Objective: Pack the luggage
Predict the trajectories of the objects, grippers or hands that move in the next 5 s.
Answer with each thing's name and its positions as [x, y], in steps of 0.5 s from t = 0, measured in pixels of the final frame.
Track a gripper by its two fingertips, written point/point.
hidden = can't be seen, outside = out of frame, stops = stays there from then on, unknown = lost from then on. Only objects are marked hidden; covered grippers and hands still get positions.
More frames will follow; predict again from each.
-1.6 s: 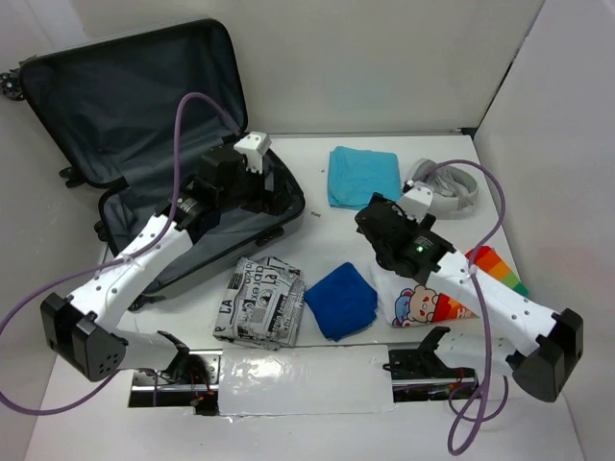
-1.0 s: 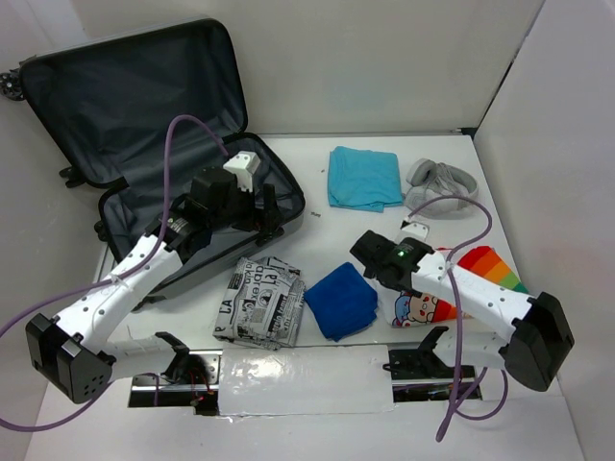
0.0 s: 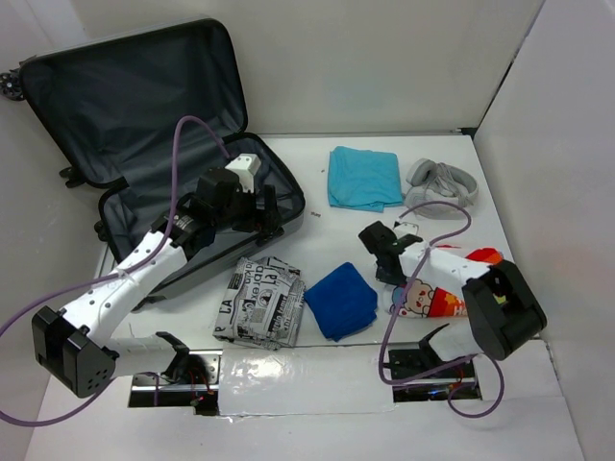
rainbow cartoon shirt: [447, 282] [421, 268] [395, 253] [377, 242] [360, 231] [343, 221] [312, 208] [282, 195] [255, 183] [243, 183] [243, 183]
robot's left gripper: [253, 215]/[282, 219] [294, 228]/[318, 239] [342, 238]/[365, 256] [352, 236]/[362, 242] [337, 227]/[337, 227] [311, 191]/[311, 191] [251, 156]/[251, 156] [222, 147]/[222, 147] [211, 146]/[211, 146] [208, 141]/[227, 149] [184, 143]/[210, 145]
robot's right gripper: [393, 280]/[393, 280] [372, 236]/[372, 236] [352, 224]/[352, 224] [351, 216]/[351, 216] [358, 197]/[384, 211] [388, 190]/[417, 209] [388, 195]/[418, 212] [386, 195]/[416, 212] [384, 198]/[413, 214] [379, 201]/[409, 217] [300, 203]/[330, 200]

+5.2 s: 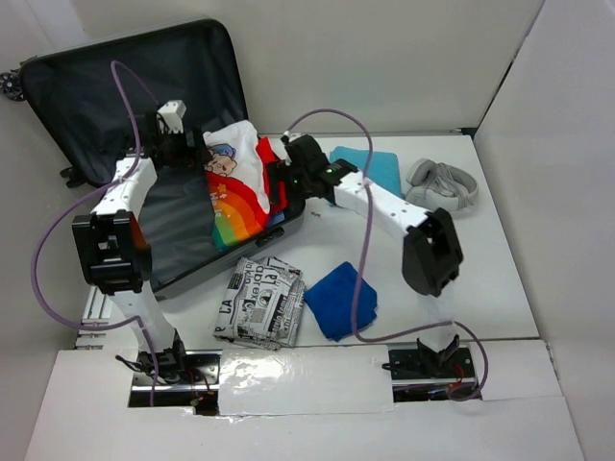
robot's left gripper: [186, 158]/[212, 157] [206, 204]/[227, 199] [221, 216]/[235, 213] [213, 226]/[238, 218] [203, 178]/[226, 169] [211, 172]/[222, 168] [216, 188]/[216, 188] [209, 180]/[214, 177] [193, 183]/[218, 173] [192, 186]/[216, 176] [197, 186]/[215, 179]
robot's right gripper: [271, 199]/[298, 194] [261, 200]/[283, 195] [275, 196]/[275, 196] [280, 199]/[280, 199] [280, 203]/[280, 203] [283, 205]/[283, 205] [284, 202]/[284, 202] [278, 202]/[284, 201] [272, 179]/[294, 173] [250, 159]/[262, 155] [264, 175]/[274, 173]

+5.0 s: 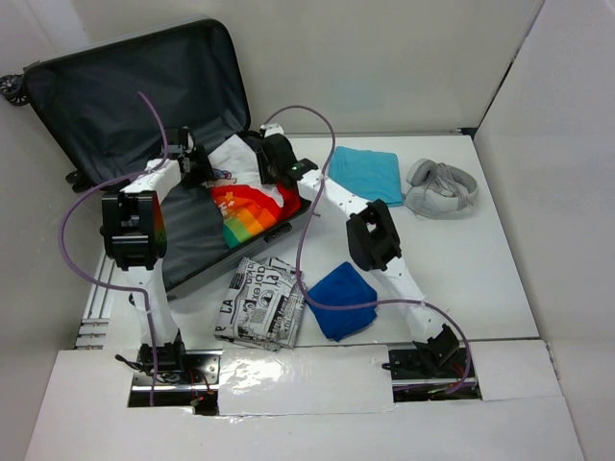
robot's left gripper: [201, 184]/[215, 178] [214, 169]/[219, 167] [213, 176]/[235, 167] [197, 167]/[222, 157] [186, 199]/[213, 188] [182, 198]/[210, 186] [220, 213]/[250, 209] [237, 275]/[268, 274] [221, 327]/[252, 320] [219, 338]/[249, 326] [220, 338]/[250, 326]
robot's right gripper: [264, 176]/[274, 173] [269, 179]/[277, 178] [271, 183]/[281, 182] [266, 177]/[282, 173] [274, 203]/[283, 200] [276, 212]/[286, 208] [281, 196]/[308, 185] [333, 210]/[361, 209] [290, 278]/[309, 259] [276, 287]/[288, 266] [278, 294]/[281, 286]

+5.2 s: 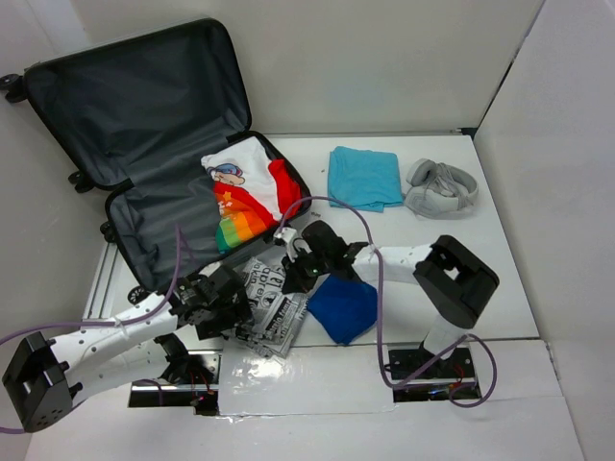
newspaper-print garment: [266, 306] [295, 289] [297, 290] [297, 290] [298, 289] [298, 279] [288, 240] [213, 205] [186, 213] [177, 214] [174, 214]
dark blue folded cloth: [343, 306] [369, 307] stops
robot's left gripper: [221, 333]/[251, 322] [236, 310]/[266, 300] [257, 300]/[283, 288] [260, 307]/[286, 296] [280, 298]/[285, 295] [285, 292]/[291, 292] [276, 246]/[283, 248] [194, 203]/[201, 202] [166, 216]/[172, 215] [152, 218]/[158, 216] [141, 221]/[158, 213]
robot's right gripper: [284, 289]/[285, 288] [323, 282]/[327, 281] [325, 283]/[329, 282] [324, 285]/[329, 283] [320, 283]/[324, 282] [322, 287]/[344, 280] [340, 247]/[372, 243] [337, 245]/[369, 240] [332, 242]/[363, 235] [326, 241]/[357, 233] [324, 239]/[355, 232]

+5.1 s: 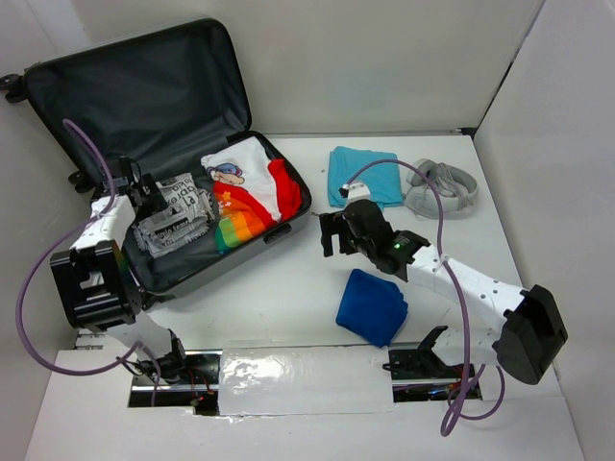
turquoise folded cloth: [364, 179] [364, 179] [364, 179] [364, 179] [364, 179] [356, 205] [348, 237] [348, 250] [351, 250] [351, 251] [358, 246]
robot's left gripper: [132, 222]/[159, 208] [123, 209]/[151, 192] [137, 221]/[163, 206] [132, 190]/[158, 174] [156, 184]/[184, 172] [170, 193]/[197, 182] [234, 213]/[260, 212] [293, 263]/[322, 264] [301, 269]/[328, 262] [307, 268]/[328, 263] [324, 264]/[324, 264]
robot's right gripper: [323, 240]/[354, 232] [323, 234]/[355, 227] [336, 218]/[367, 218] [336, 187]/[364, 188] [329, 189]/[352, 187] [345, 207]/[350, 207] [323, 266]/[345, 262] [363, 221]/[389, 223] [357, 223]/[379, 222] [355, 230]/[364, 229] [361, 219]/[364, 219]

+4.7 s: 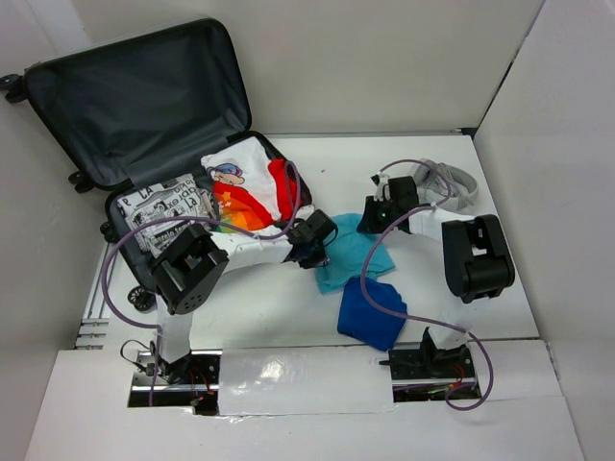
turquoise folded cloth: [352, 252] [363, 240] [328, 209] [278, 183] [254, 183] [252, 181] stops
robot's left gripper: [320, 265]/[322, 264] [335, 262]/[335, 262] [333, 222]/[333, 222] [247, 182]/[247, 182] [230, 182]/[230, 182] [227, 180]/[227, 180] [213, 199]/[238, 188] [203, 183]/[221, 172] [202, 180]/[224, 168] [210, 179]/[220, 173] [214, 167]/[214, 167]
robot's right gripper: [358, 229]/[361, 229] [365, 209]/[368, 209] [349, 177]/[353, 177] [283, 160]/[286, 158] [261, 161]/[264, 160] [258, 156]/[260, 155] [264, 156]/[266, 154] stops

